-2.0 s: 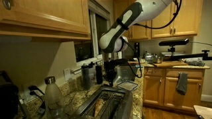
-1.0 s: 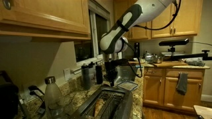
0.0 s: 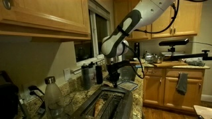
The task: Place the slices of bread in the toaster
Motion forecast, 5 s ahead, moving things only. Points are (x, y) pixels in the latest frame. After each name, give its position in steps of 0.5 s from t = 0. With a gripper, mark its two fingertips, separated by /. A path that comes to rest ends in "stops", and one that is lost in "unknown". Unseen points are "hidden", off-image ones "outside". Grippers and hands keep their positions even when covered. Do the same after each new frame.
gripper: (116, 87)/(115, 88) (117, 88)/(116, 89) (117, 89)/(116, 89) (117, 89)/(116, 89) (116, 90)/(115, 90) (116, 91)/(115, 92) (115, 91)/(114, 92) stops

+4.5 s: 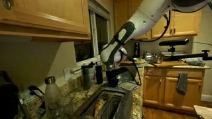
gripper: (114, 93)/(113, 93) (114, 92)/(114, 93) (114, 94)/(114, 94) (114, 94)/(114, 95) (112, 91)/(111, 91) (109, 91)/(109, 91) (107, 90)/(106, 90) (108, 88)/(103, 90) (110, 88)/(102, 92) (110, 89)/(102, 93) (111, 92)/(104, 95)

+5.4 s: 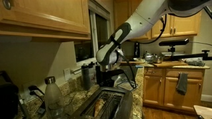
slice of brown bread: hidden hidden hidden hidden (108, 85) (107, 84) (106, 82) (103, 79) (101, 76) (97, 74) (96, 73)
gripper: (110, 94)/(106, 96) (109, 94)/(107, 95) (108, 92)/(106, 93) (106, 86)/(105, 86) (105, 81)/(104, 81) (104, 78)/(102, 78) (103, 76)/(101, 76) (101, 72)/(99, 72) (99, 70)/(97, 70) (95, 67)/(93, 67) (94, 67)/(91, 67)

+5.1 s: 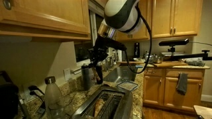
slice of brown bread: (96, 73) (95, 73) (97, 73) (97, 74) (99, 74) (103, 72) (107, 72) (107, 78) (107, 83) (106, 87) (107, 87)
gripper: (94, 67)/(91, 67) (93, 65)/(91, 65) (95, 66)/(92, 65) (95, 66)/(92, 66) (96, 66)/(94, 66) (100, 64)/(98, 64) (105, 64)/(103, 64) (107, 68)/(106, 68) (106, 74)/(107, 75) (105, 76)/(105, 76) (104, 77)/(105, 77)

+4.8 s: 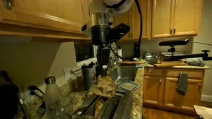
slice of brown bread: (105, 87) (109, 88) (111, 87) (115, 87) (118, 83) (117, 85) (114, 90) (112, 94) (112, 107) (112, 114) (112, 114)
gripper: (103, 76)/(104, 76) (107, 78)/(108, 78) (109, 78)/(110, 78) (112, 78)/(114, 78) (116, 73)/(119, 73) (117, 73)/(119, 72) (115, 77)/(118, 77) (108, 83)/(110, 83) (103, 89)/(107, 89) (96, 85)/(106, 85) (94, 82)/(107, 82)

